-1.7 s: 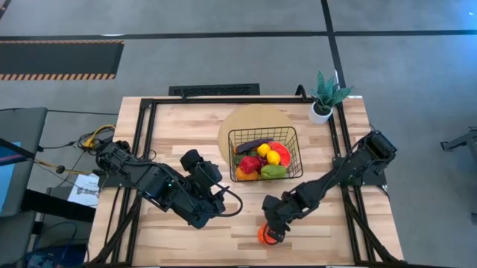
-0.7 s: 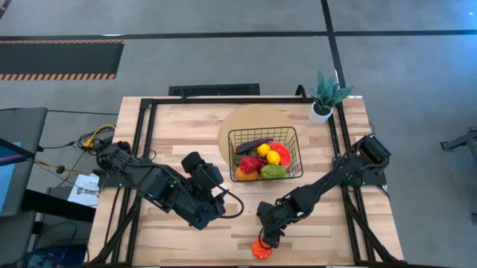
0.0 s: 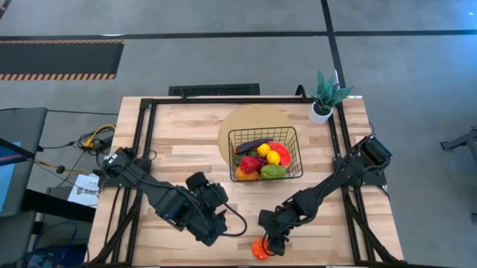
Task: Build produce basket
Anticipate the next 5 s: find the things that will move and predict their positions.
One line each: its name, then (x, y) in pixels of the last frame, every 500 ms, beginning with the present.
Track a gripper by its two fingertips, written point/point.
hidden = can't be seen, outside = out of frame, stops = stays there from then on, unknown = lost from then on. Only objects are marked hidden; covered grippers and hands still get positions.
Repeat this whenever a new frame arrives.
small orange pumpkin: (262, 249) (262, 249) (262, 249) (262, 249) (262, 249) (262, 249) (262, 249) (262, 249) (262, 248) (265, 242) (270, 222)
robot's left gripper: (217, 191)/(225, 209) (222, 209)/(230, 227) (228, 208)/(235, 226) (231, 202)/(238, 221) (224, 198)/(230, 217) (221, 196)/(227, 214) (224, 214)/(226, 219) (236, 236)/(236, 236) (246, 257)/(246, 257) (264, 251)/(264, 251) (269, 222)/(269, 222)
robot's right gripper: (268, 248)/(271, 236) (267, 250)/(269, 237) (278, 256)/(281, 243) (269, 256)/(273, 244) (268, 249)/(269, 241) (283, 213)/(283, 212) (310, 193)/(310, 193) stops

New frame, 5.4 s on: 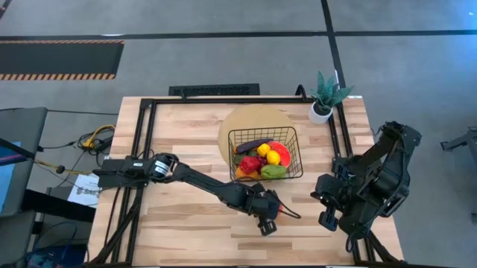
robot's left gripper: (271, 212)/(271, 212) (265, 211)/(265, 211) (259, 209)/(259, 209) (254, 215)/(254, 215) (223, 216)/(223, 216) (212, 191)/(212, 191) (199, 188)/(199, 188) (201, 184)/(201, 184) (203, 181)/(203, 181) (204, 182)/(204, 182) (213, 200)/(213, 200)
robot's right gripper: (312, 193)/(312, 193) (316, 199)/(316, 199) (314, 222)/(314, 221) (295, 238)/(295, 238) (294, 221)/(295, 220) (285, 207)/(285, 207) (277, 200)/(277, 200) (291, 212)/(291, 212) (286, 208)/(290, 205) (276, 212)/(282, 203) (276, 209)/(282, 199)

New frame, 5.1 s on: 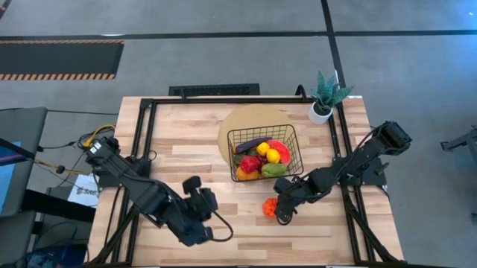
small orange pumpkin: (272, 207) (270, 209) (269, 211) (257, 204) (243, 195) (238, 192) stops
black wire basket with produce: (264, 153) (264, 153) (264, 153) (264, 153) (264, 153) (264, 153) (264, 153) (264, 153) (264, 153) (264, 151) (262, 143)
robot's right gripper: (276, 209)/(282, 199) (273, 212)/(279, 202) (272, 214)/(278, 207) (276, 211)/(276, 211) (276, 212)/(276, 212) (278, 218)/(279, 217) (259, 236)/(260, 233) (267, 194)/(267, 193) (274, 204)/(274, 204) (258, 187)/(258, 187) (252, 174)/(252, 174)

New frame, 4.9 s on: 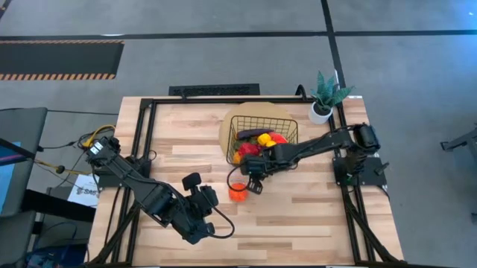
small orange pumpkin: (238, 192) (238, 192) (238, 192) (238, 192) hidden hidden (253, 181) stops
robot's left gripper: (216, 202)/(216, 202) (220, 193)/(220, 193) (235, 200)/(237, 205) (246, 204)/(251, 215) (250, 195)/(257, 205) (242, 197)/(249, 208) (234, 195)/(243, 207) (245, 193)/(254, 204) (246, 184)/(254, 196) (244, 178)/(253, 189) (245, 187)/(253, 196)
robot's right gripper: (253, 173)/(253, 173) (262, 176)/(263, 176) (306, 179)/(306, 178) (322, 197)/(322, 197) (325, 198)/(325, 198) (325, 198)/(324, 197) (329, 203)/(329, 203) (329, 203)/(329, 202) (329, 205)/(329, 204) (330, 208)/(329, 207) (330, 209)/(330, 208)

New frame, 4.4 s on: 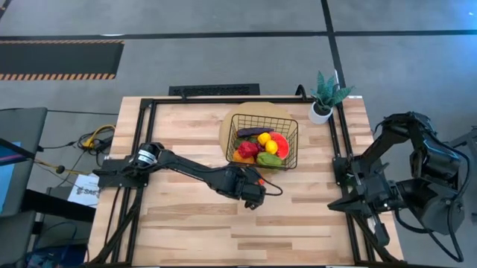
small orange pumpkin: (255, 181) (257, 181) (259, 181) (262, 181) (271, 179) (281, 177) (286, 177) stops
black wire basket with produce: (262, 142) (262, 142) (262, 142) (263, 142) (267, 139) (271, 136) stops
robot's left gripper: (246, 179)/(254, 190) (245, 187)/(253, 197) (251, 183)/(260, 192) (252, 176)/(260, 185) (253, 175)/(261, 184) (260, 185)/(261, 186) (266, 186)/(266, 186) (255, 192)/(255, 192) (232, 164)/(232, 164) (216, 146)/(216, 146) (194, 130)/(194, 130)
robot's right gripper: (329, 207)/(329, 207) (330, 209)/(330, 208) (331, 212)/(331, 212) (331, 213)/(331, 213) (332, 214)/(331, 213) (333, 217)/(333, 217) (333, 217)/(333, 217) (332, 213)/(331, 212) (328, 191)/(328, 190) (306, 192)/(307, 190) (311, 200)/(311, 200)

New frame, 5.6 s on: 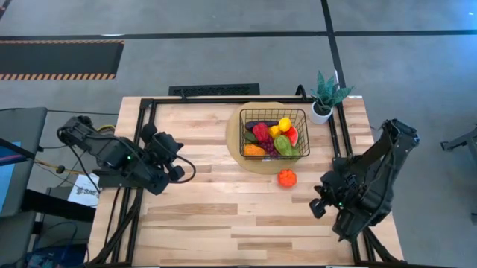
robot's right gripper: (315, 186)/(315, 186) (323, 181)/(323, 181) (317, 177)/(317, 177) (317, 176)/(317, 176) (314, 179)/(316, 177) (307, 177)/(313, 174) (295, 183)/(302, 179) (289, 181)/(297, 177) (288, 183)/(296, 180) (287, 182)/(296, 180) (287, 188)/(296, 186)

